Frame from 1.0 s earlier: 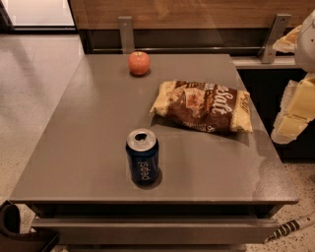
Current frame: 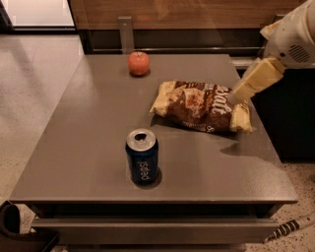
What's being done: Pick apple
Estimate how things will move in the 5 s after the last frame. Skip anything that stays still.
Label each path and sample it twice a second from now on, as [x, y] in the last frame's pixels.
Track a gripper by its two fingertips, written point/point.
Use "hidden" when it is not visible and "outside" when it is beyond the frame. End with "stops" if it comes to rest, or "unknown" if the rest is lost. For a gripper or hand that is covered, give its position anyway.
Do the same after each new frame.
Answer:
white gripper with yellow fingers: [232, 99]/[262, 32] [191, 68]/[229, 16] [175, 61]/[212, 16] [163, 61]/[199, 22] [153, 64]/[188, 30] [135, 71]/[169, 41] [128, 72]/[160, 46] [126, 71]/[155, 47] [123, 74]/[151, 50] [126, 71]/[140, 55] [126, 70]/[134, 57]

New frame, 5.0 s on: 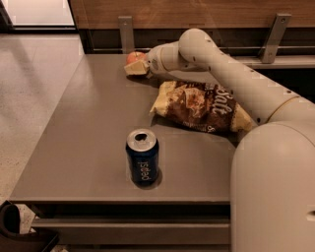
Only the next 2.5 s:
red apple: [137, 64] [136, 64] [135, 60] [136, 53] [142, 41] [147, 31]
white gripper with yellow fingers: [126, 70]/[134, 57] [125, 70]/[133, 57] [125, 67]/[133, 53] [126, 60]/[134, 47] [132, 50]/[140, 35] [136, 42]/[144, 26]

